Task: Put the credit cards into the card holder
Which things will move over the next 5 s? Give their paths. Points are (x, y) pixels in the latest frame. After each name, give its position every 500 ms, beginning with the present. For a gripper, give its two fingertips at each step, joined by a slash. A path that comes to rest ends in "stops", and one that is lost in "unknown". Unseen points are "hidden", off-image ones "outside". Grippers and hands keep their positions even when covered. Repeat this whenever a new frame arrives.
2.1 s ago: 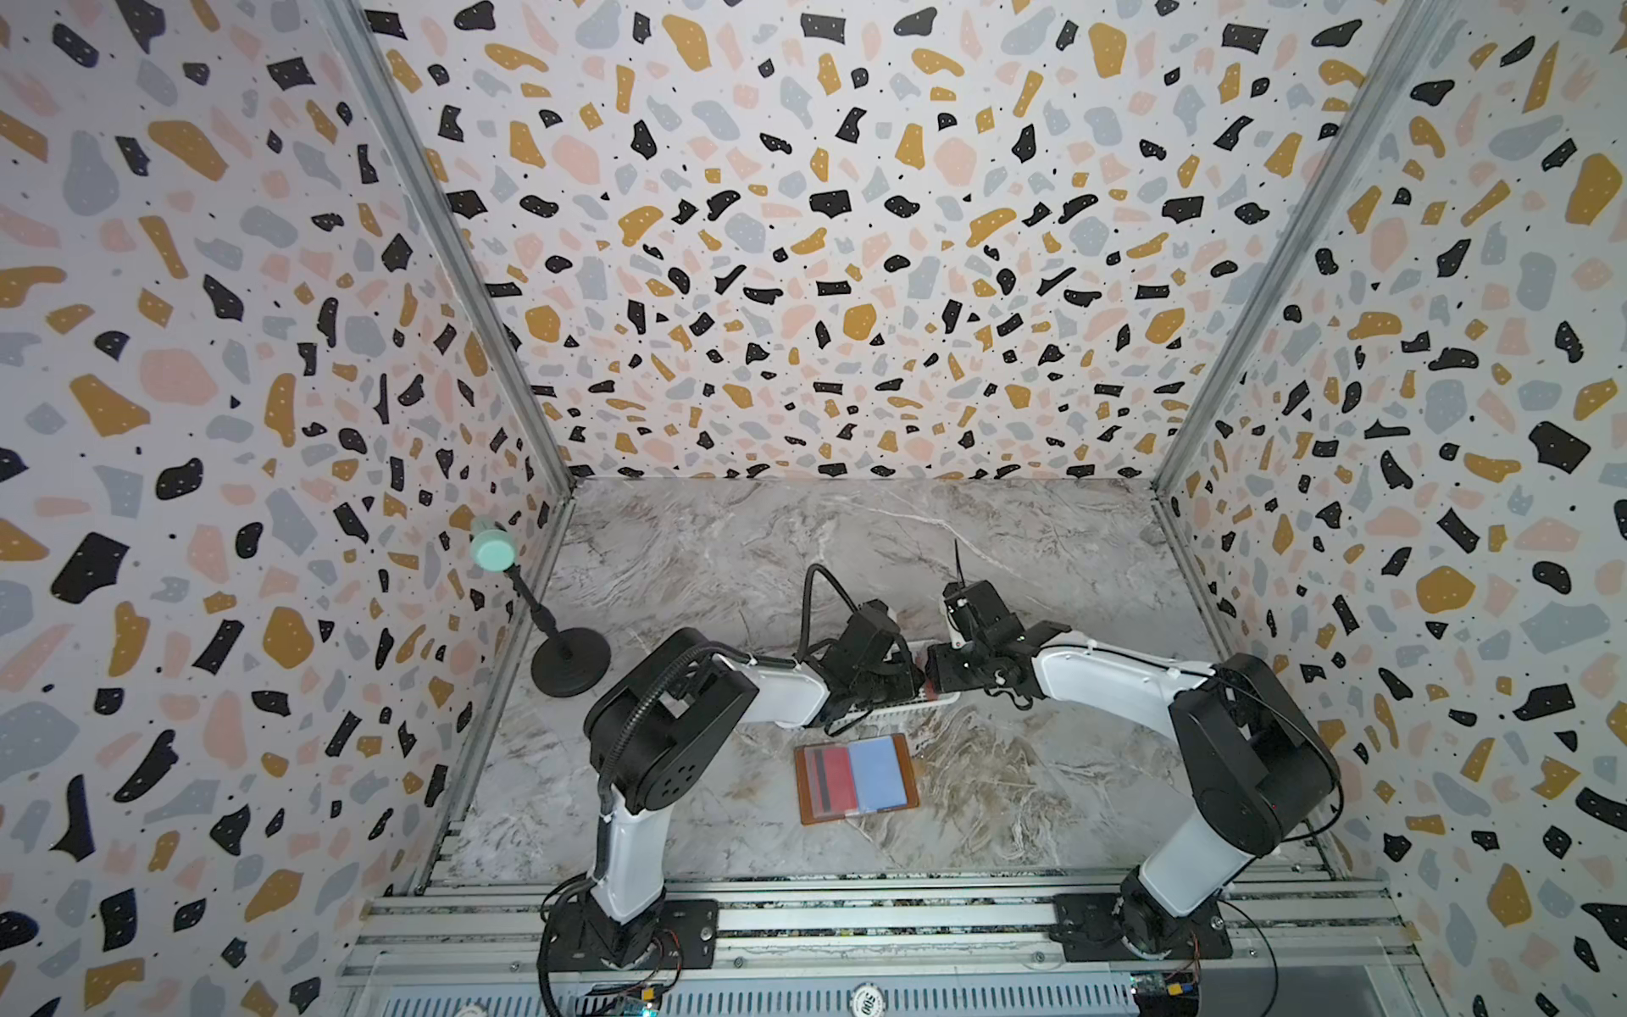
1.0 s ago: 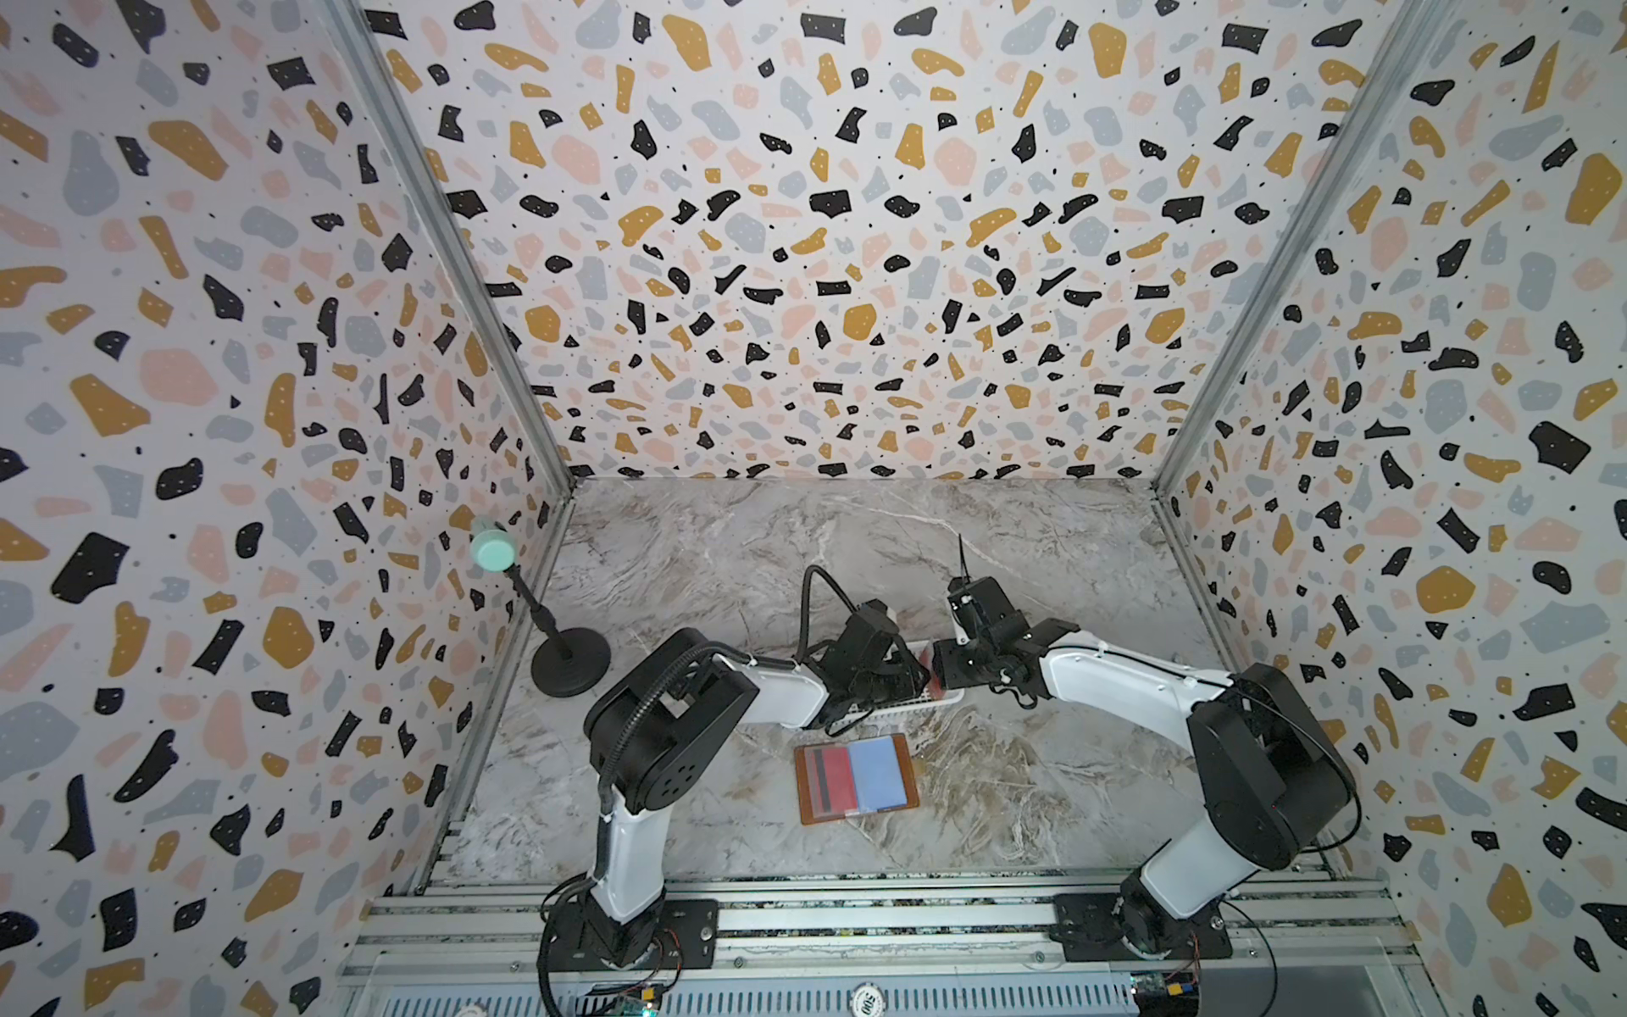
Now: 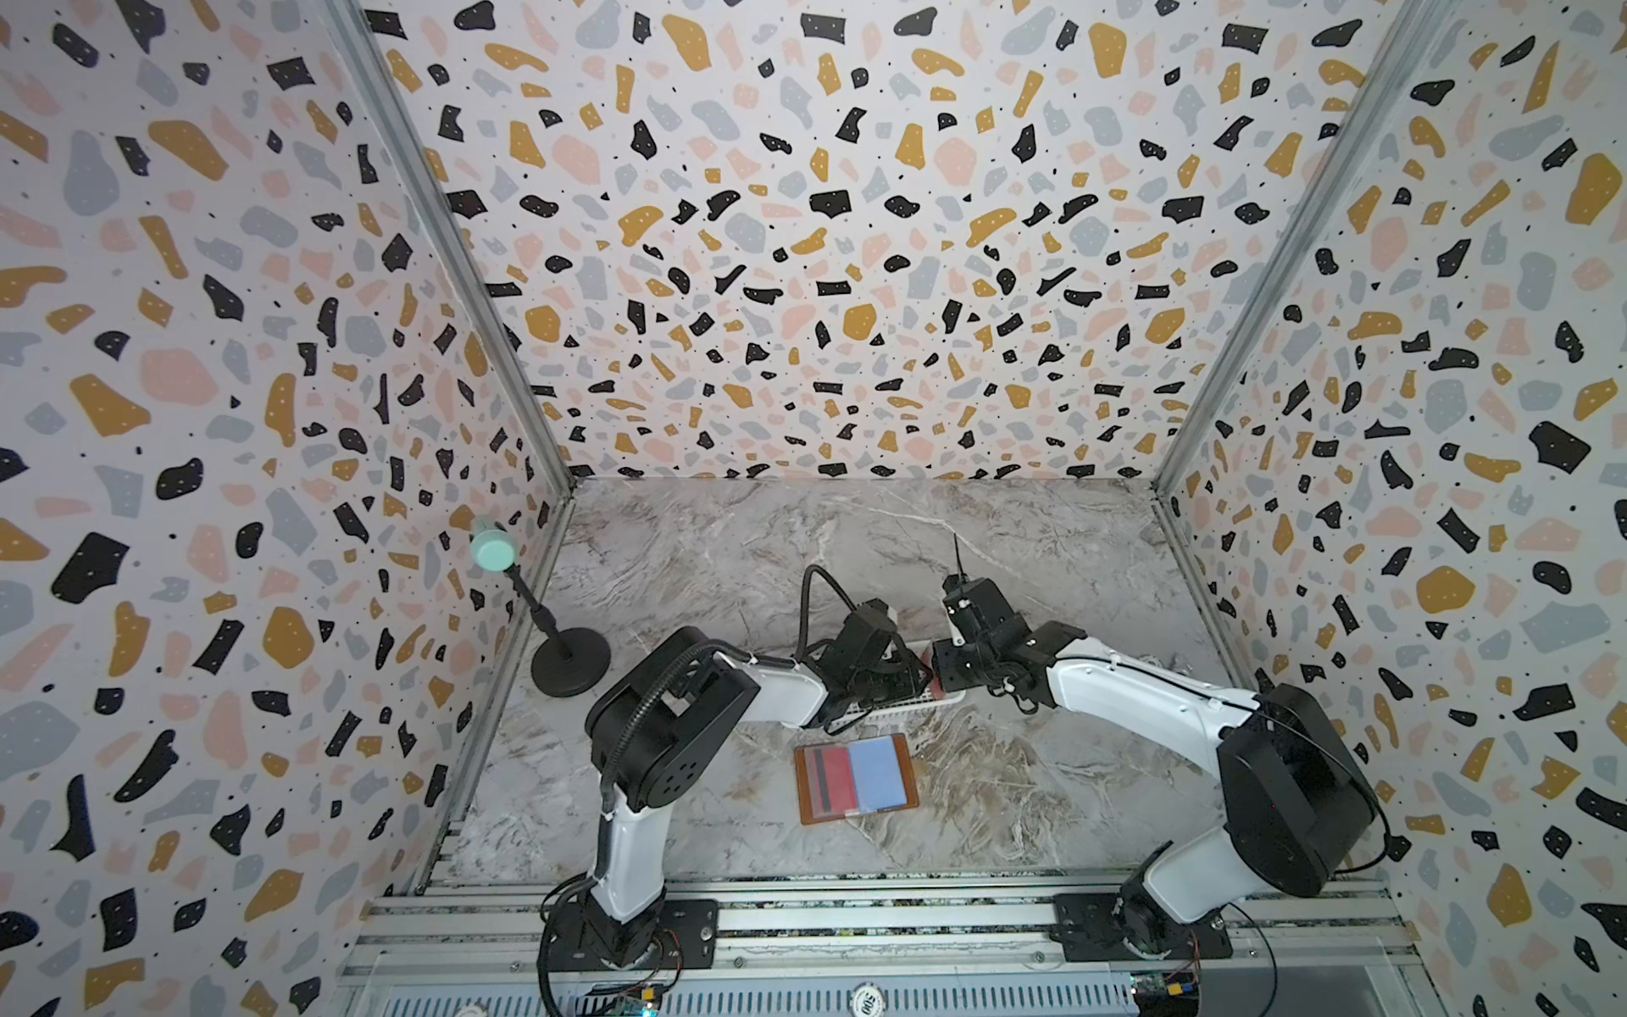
red and white credit card: (933, 676) (930, 674) (928, 674) (928, 674) (930, 667) (945, 645) (950, 667) (944, 687) (942, 693) (940, 698) (900, 717)
robot's left gripper: (916, 682)/(933, 678) (916, 682)/(933, 678) (916, 682)/(933, 678) (915, 682)/(932, 678) (896, 683)/(913, 679) (891, 697)/(906, 693) (906, 710)/(918, 707) (924, 708)/(930, 707) (930, 707)/(933, 705) (930, 706)/(930, 706) (892, 725)/(892, 725)
robot's right gripper: (935, 657)/(959, 654) (938, 657)/(948, 656) (941, 660)/(944, 660) (941, 658)/(941, 658) (939, 653)/(939, 653) (957, 633)/(957, 633) (973, 666)/(973, 666) (968, 688)/(968, 688) (964, 697)/(964, 697) (964, 696)/(966, 696) (954, 721)/(961, 721)

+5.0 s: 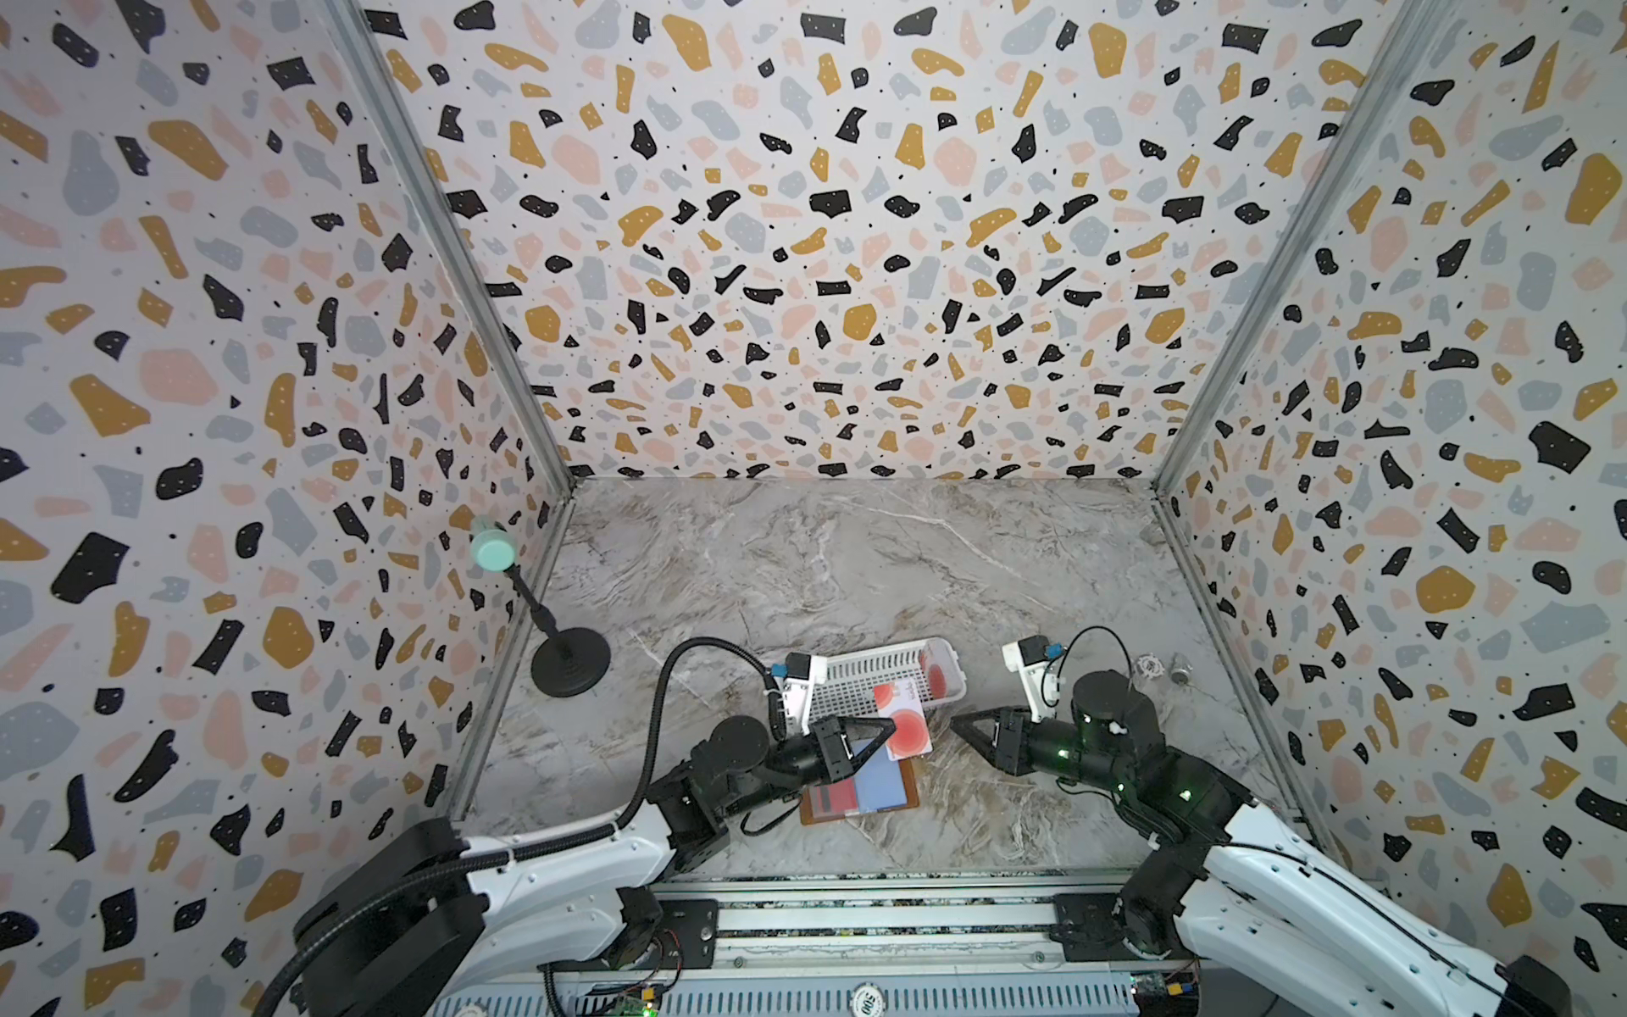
red and white credit card: (900, 717) (849, 763) stops
robot's left gripper: (892, 725)/(892, 725) (843, 769)/(843, 769) (833, 775)/(834, 775) (834, 782)/(834, 781) (830, 782)/(831, 782) (834, 785)/(835, 785) (835, 786)/(835, 786) (836, 782)/(836, 782) stops
robot's right gripper: (954, 721)/(961, 721) (909, 773)/(920, 771) (892, 780)/(901, 777) stops

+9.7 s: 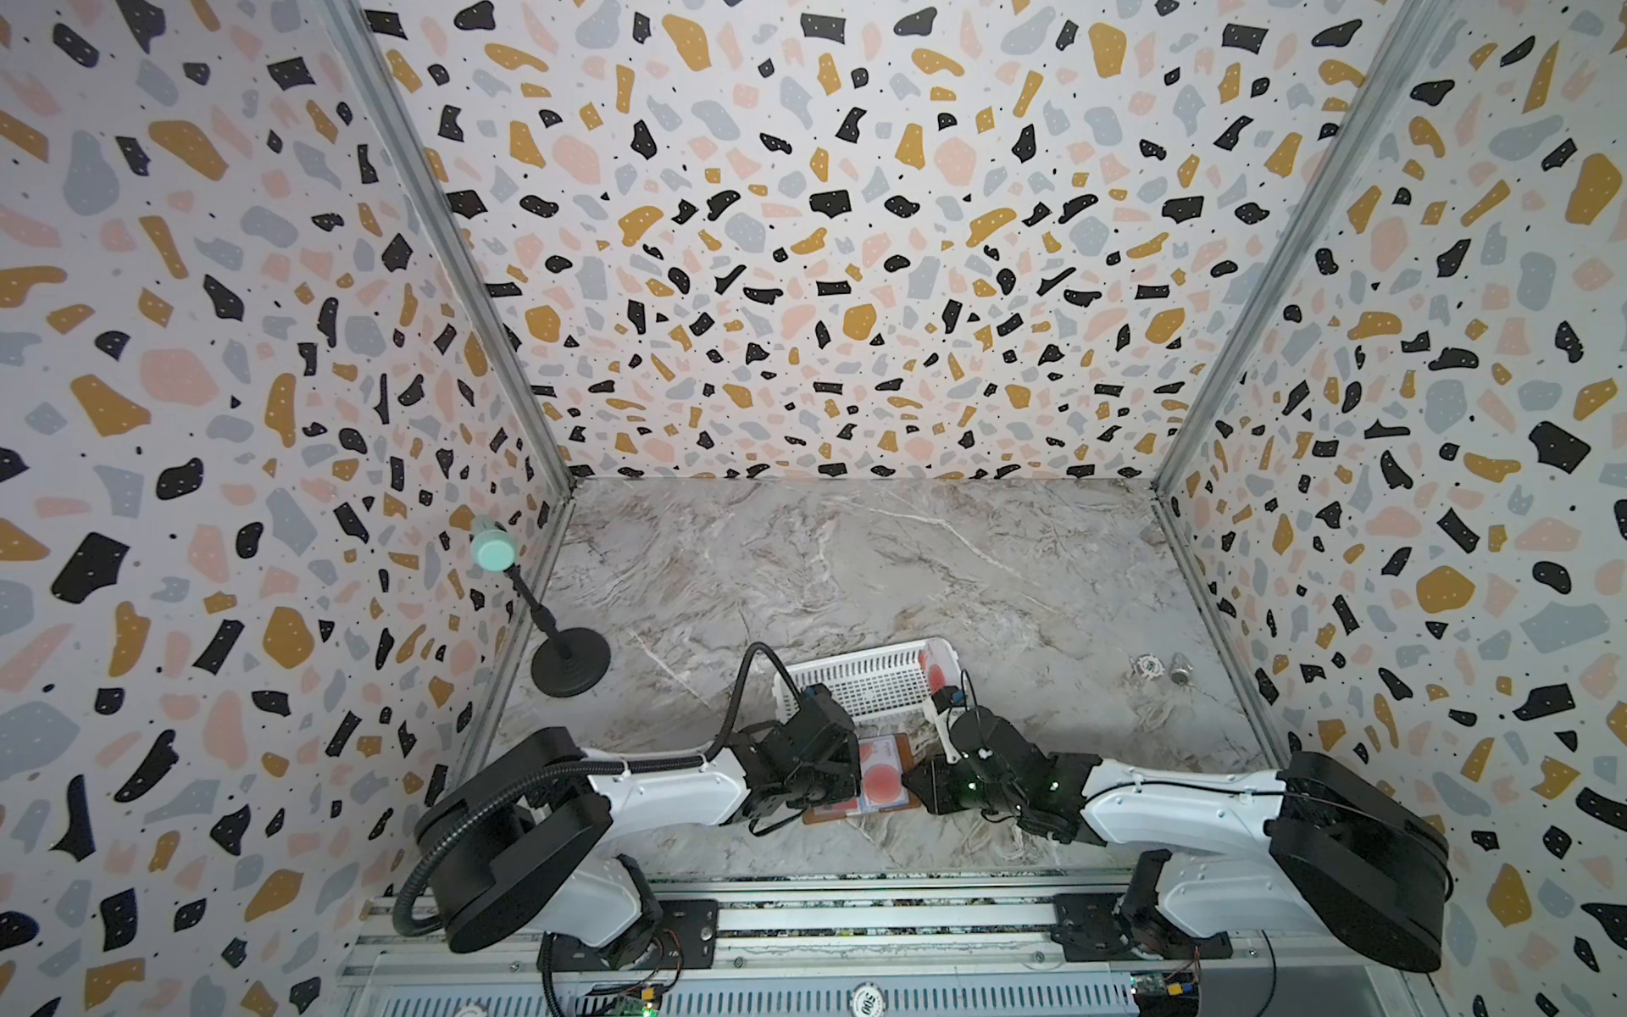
red and white credit card: (877, 773) (877, 773) (877, 773) (877, 771) (875, 768) (864, 770) (844, 773) (838, 774) stops
robot's left gripper: (856, 779)/(858, 779) (859, 778)/(862, 777) (860, 778)/(863, 777) (863, 778)/(867, 777) (864, 777)/(867, 777) (852, 777)/(855, 777) (843, 780)/(846, 779) (842, 781)/(844, 780) (834, 782)/(835, 782) (811, 775)/(813, 774) (818, 736)/(827, 733)
robot's right gripper: (901, 774)/(909, 773) (896, 775)/(905, 775) (896, 774)/(903, 774) (894, 767)/(902, 766) (883, 765)/(894, 763) (870, 765)/(884, 762) (849, 769)/(869, 764) (840, 774)/(861, 768) (830, 775)/(850, 768) (830, 771)/(846, 765) (893, 717)/(913, 713)

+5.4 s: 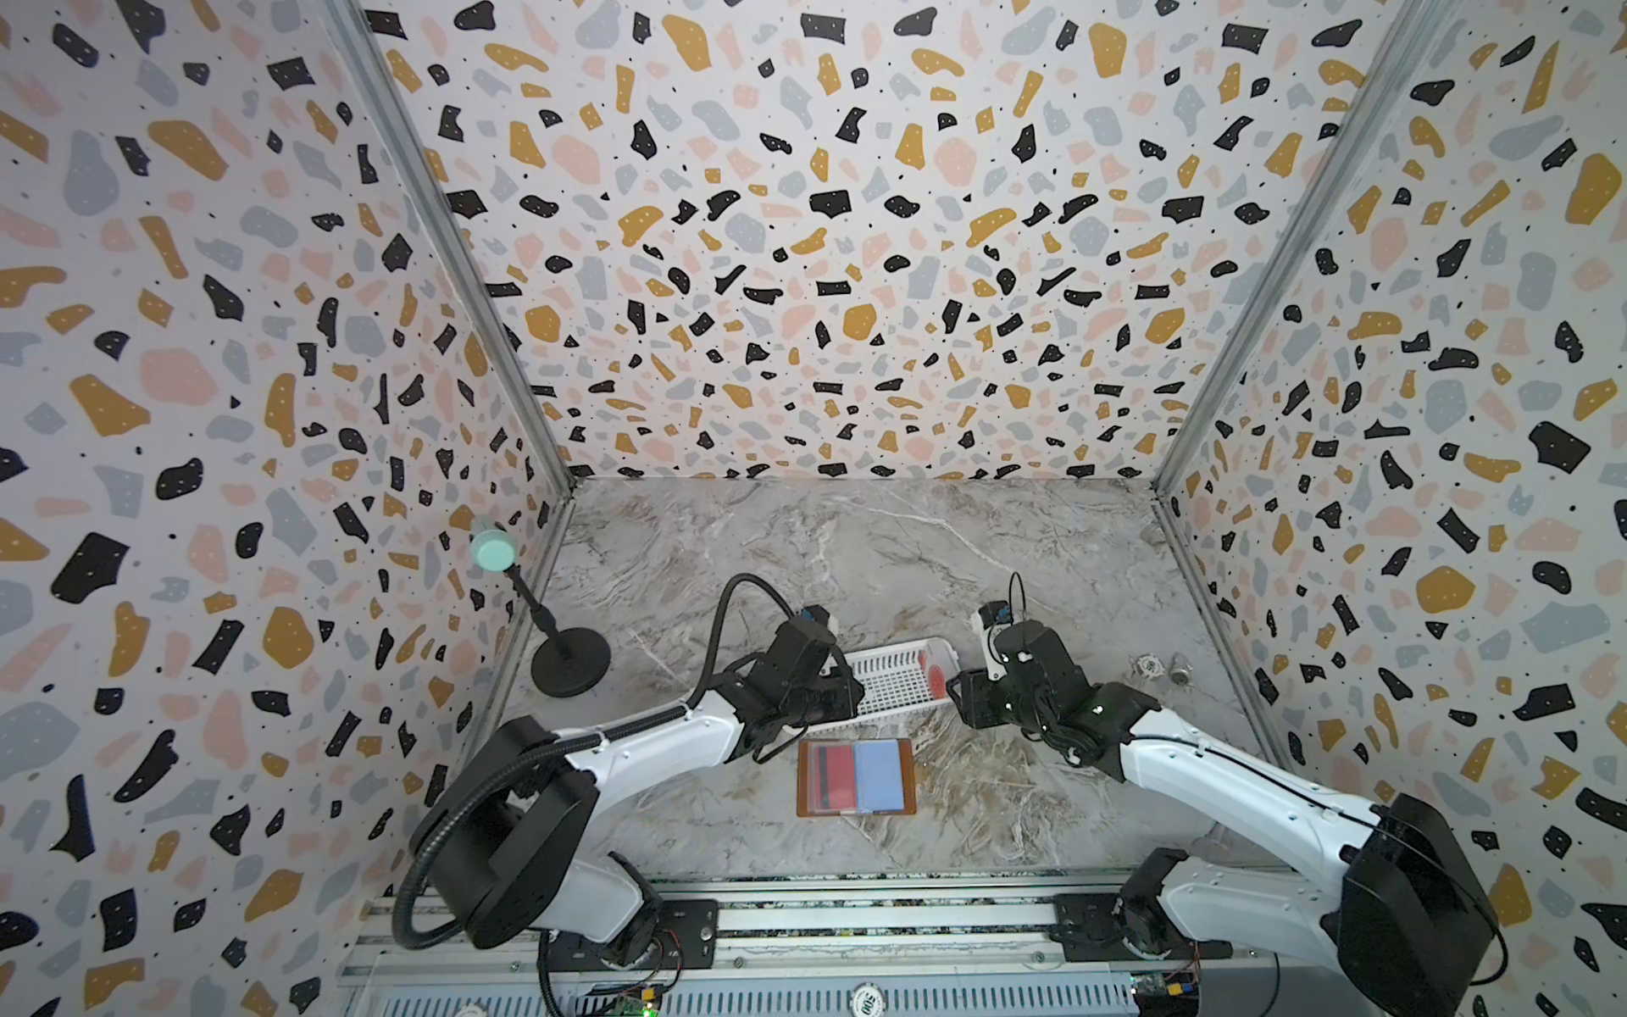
robot's left gripper: (853, 693)/(863, 692) (897, 677)/(907, 677) (911, 686)/(921, 686) (925, 679)/(933, 679) stops
robot's right gripper: (949, 681)/(976, 678) (956, 668)/(984, 666) (942, 663)/(971, 659) (938, 664)/(967, 660) (932, 662)/(961, 658) (934, 664)/(963, 660) (939, 660)/(967, 655) (944, 656)/(971, 652) (946, 655)/(972, 651) (946, 643)/(965, 640) (947, 648)/(957, 647)

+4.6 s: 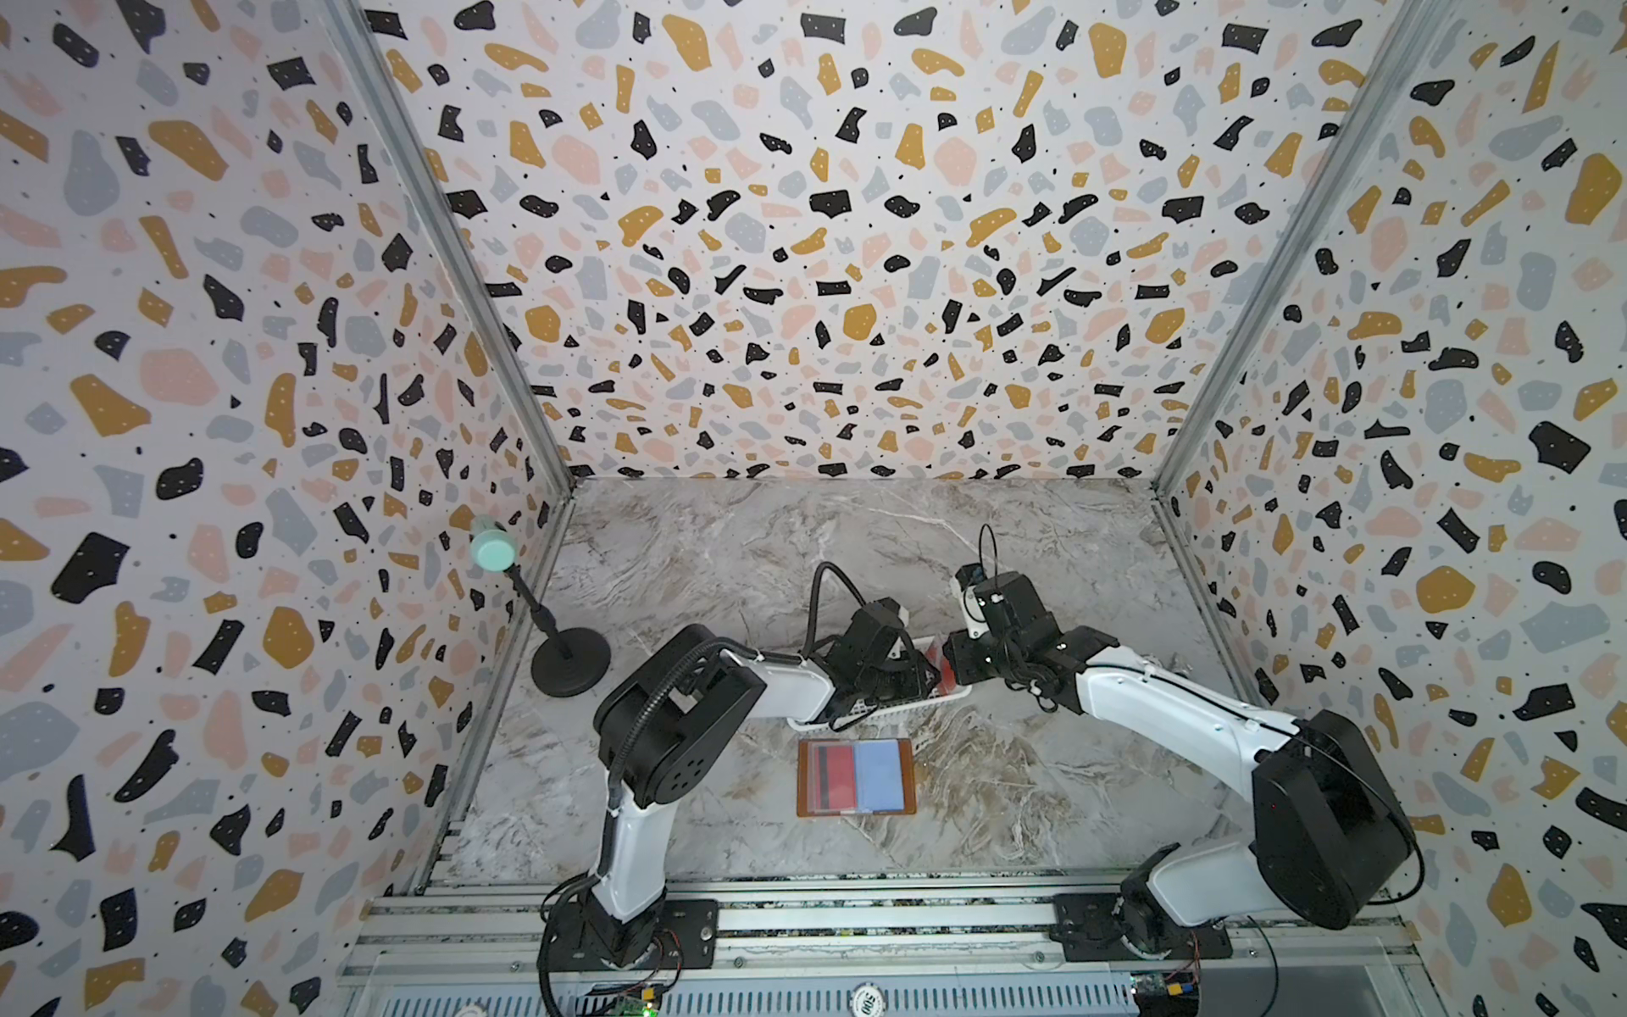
red and white credit card: (943, 669) (941, 669) (938, 669) (945, 651) (953, 640) (951, 666) (942, 663) (934, 660) (925, 664) (923, 666) (885, 699)
robot's left gripper: (924, 683)/(941, 680) (924, 683)/(941, 680) (924, 683)/(941, 680) (914, 670)/(931, 667) (905, 663)/(918, 661) (895, 686)/(905, 684) (900, 679)/(906, 677) (907, 676)/(909, 674) (912, 677)/(912, 676) (909, 674)/(909, 674) (869, 703)/(869, 703)
robot's right gripper: (947, 644)/(963, 641) (947, 650)/(956, 649) (949, 653)/(951, 652) (957, 632)/(958, 632) (973, 636)/(973, 636) (971, 666)/(972, 666) (974, 656)/(974, 656) (959, 659)/(959, 659) (952, 668)/(952, 668) (950, 674)/(950, 674) (911, 732)/(919, 731)

